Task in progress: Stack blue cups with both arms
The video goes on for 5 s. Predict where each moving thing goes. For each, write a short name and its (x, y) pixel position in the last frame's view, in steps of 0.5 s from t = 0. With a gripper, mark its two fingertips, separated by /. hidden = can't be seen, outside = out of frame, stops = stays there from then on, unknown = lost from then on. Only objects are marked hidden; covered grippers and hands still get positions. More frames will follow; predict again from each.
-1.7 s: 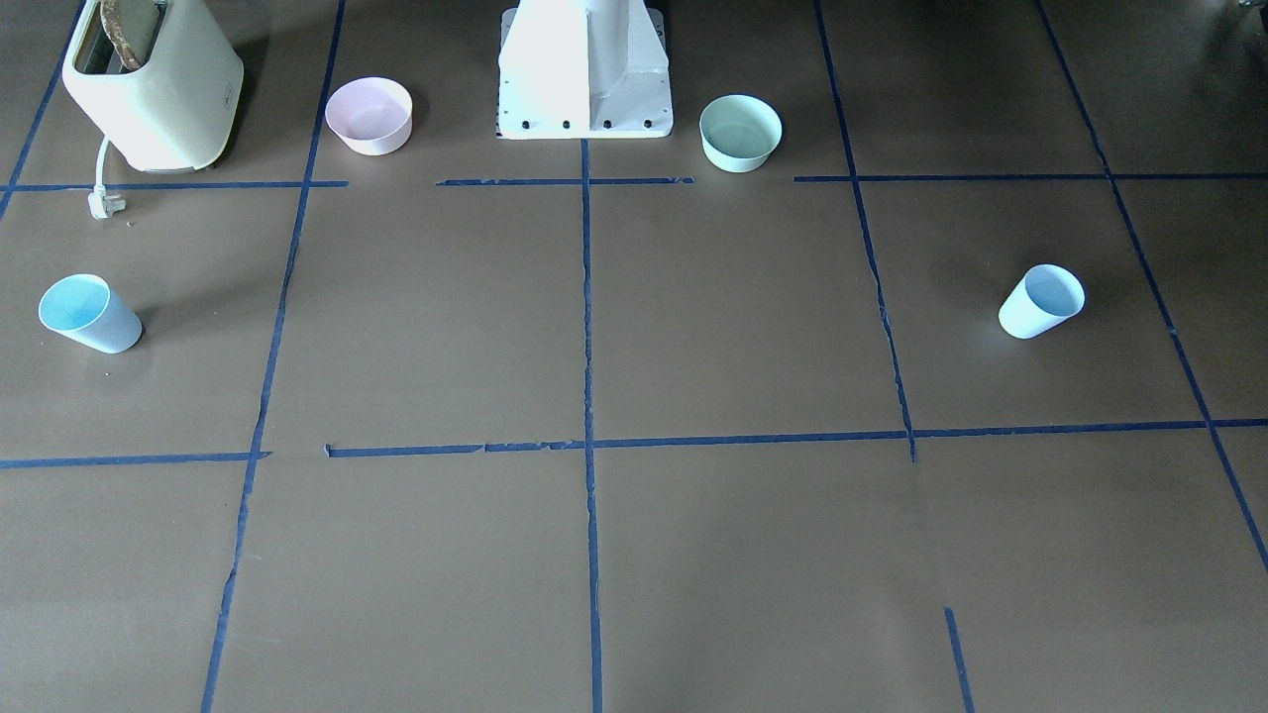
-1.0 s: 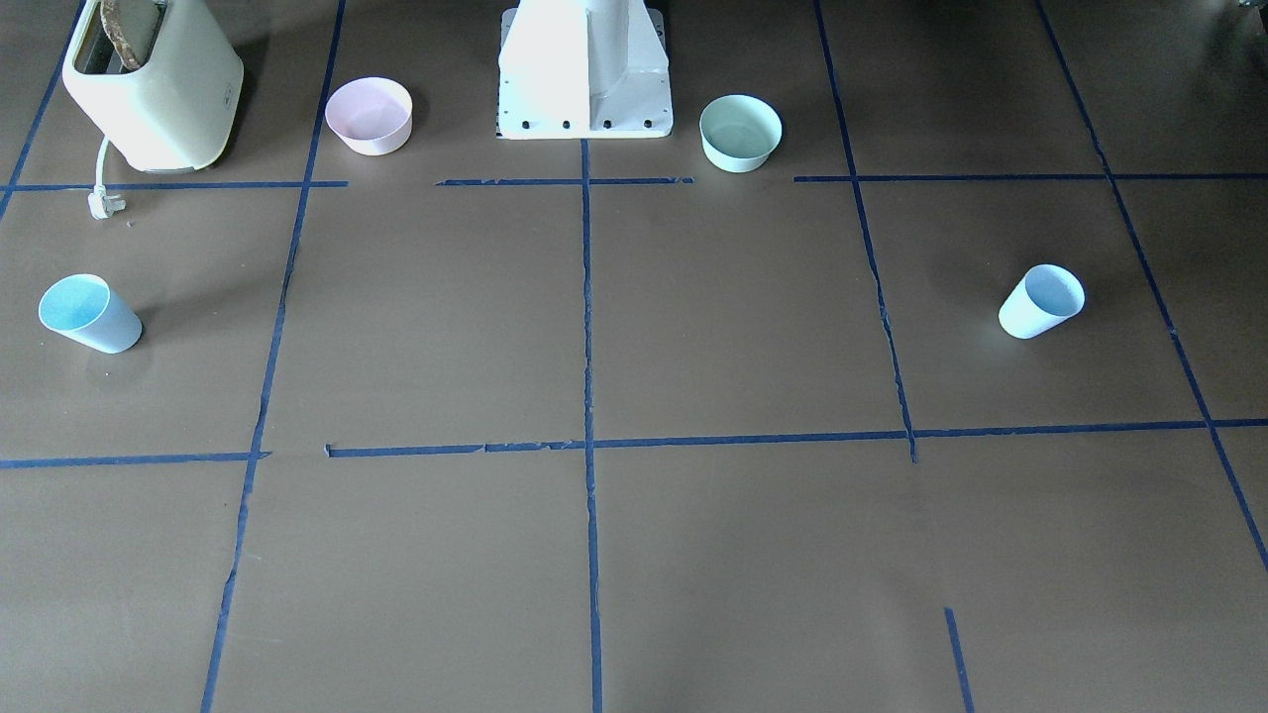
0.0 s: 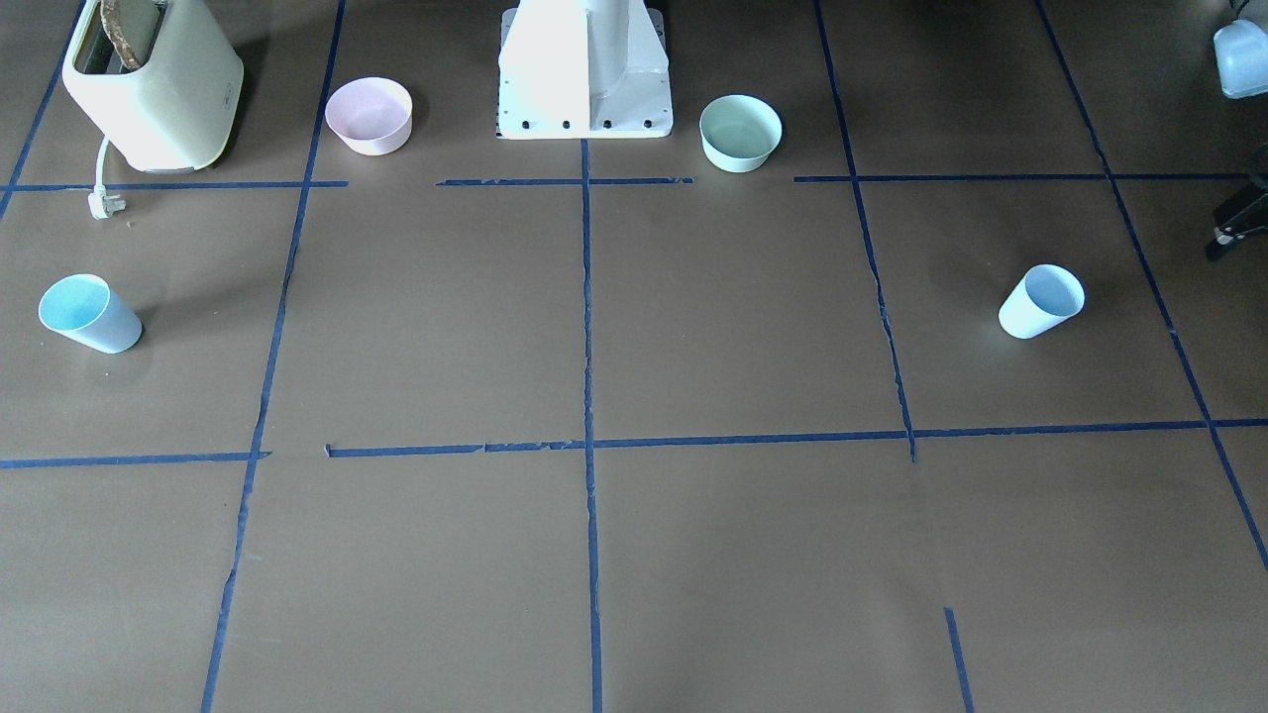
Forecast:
pale blue cup: (1040, 301) (1040, 301) (1040, 301) (1023, 303) (990, 306) (954, 309) (833, 308) (712, 306) (590, 305) stops
robot's left gripper: outside/(1200, 263) (1153, 296)/(1087, 294) (1117, 294)/(1053, 294) (1088, 297)/(1044, 297) (1046, 296)/(1044, 296) (970, 313)/(968, 313) (797, 324)/(795, 324) (654, 303)/(651, 304) (614, 295)/(612, 295) (639, 283)/(589, 287) (790, 261)/(716, 253)

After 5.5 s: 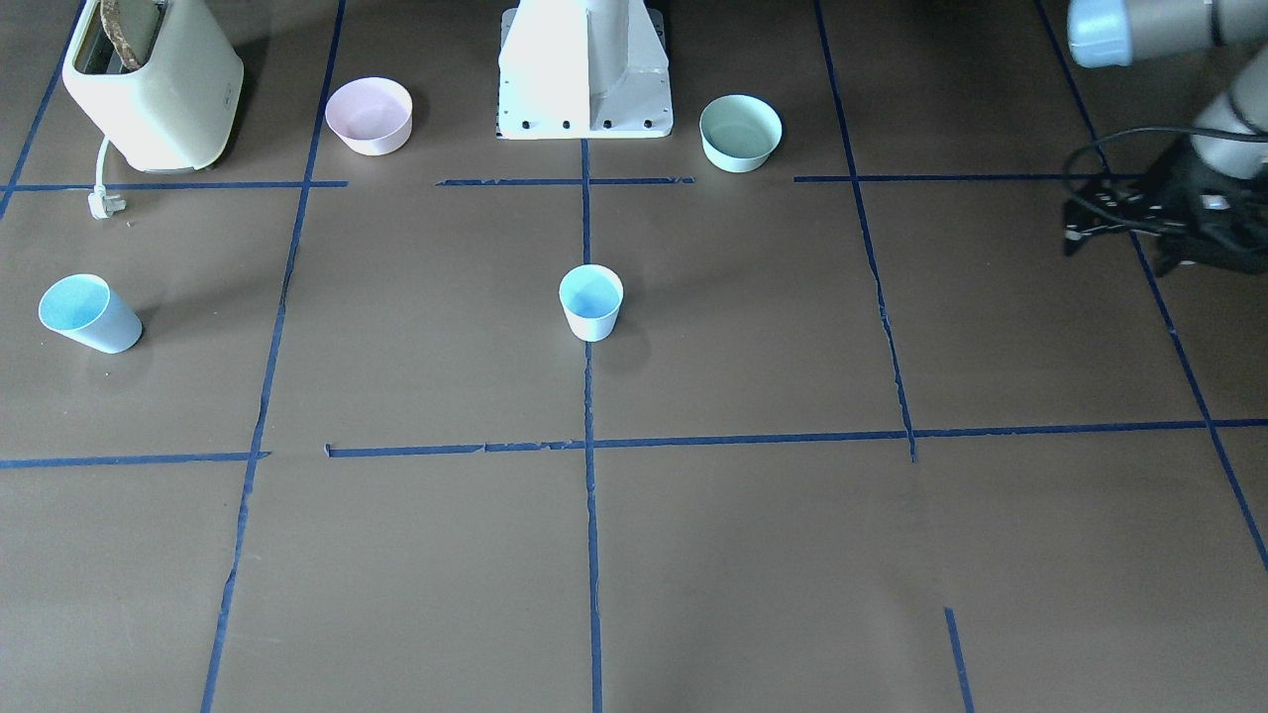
blue cup: (89, 313) (89, 313) (89, 313) (89, 313) (91, 313) (93, 313) (186, 318) (309, 325) (414, 313) (502, 285) (587, 258)
robot's left gripper: (1147, 274)/(1065, 254) outside/(1260, 213) outside/(1266, 205) outside/(1266, 201) stops
robot's right gripper: outside outside outside (50, 300)/outside (80, 303)/(7, 312) (83, 326)/(56, 330) (91, 333)/(88, 333) (245, 343)/(243, 343) (448, 308)/(446, 307) (545, 271)/(543, 271) (559, 261)/(556, 261)

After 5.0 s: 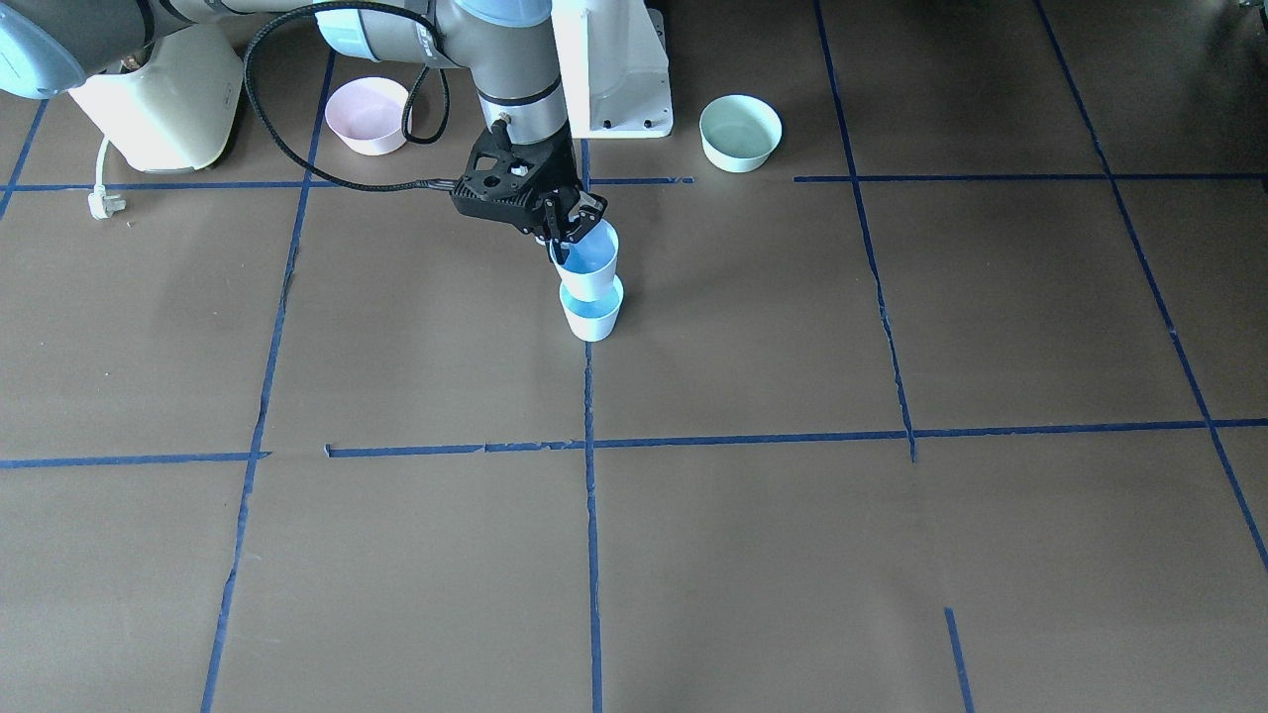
blue cup: (586, 257) (592, 277) (596, 295) stops
robot's right gripper: (559, 261)/(556, 261) (573, 265)/(541, 260) (559, 283)/(486, 271) (397, 333)/(316, 329) (93, 346)/(0, 362) outside outside outside stops

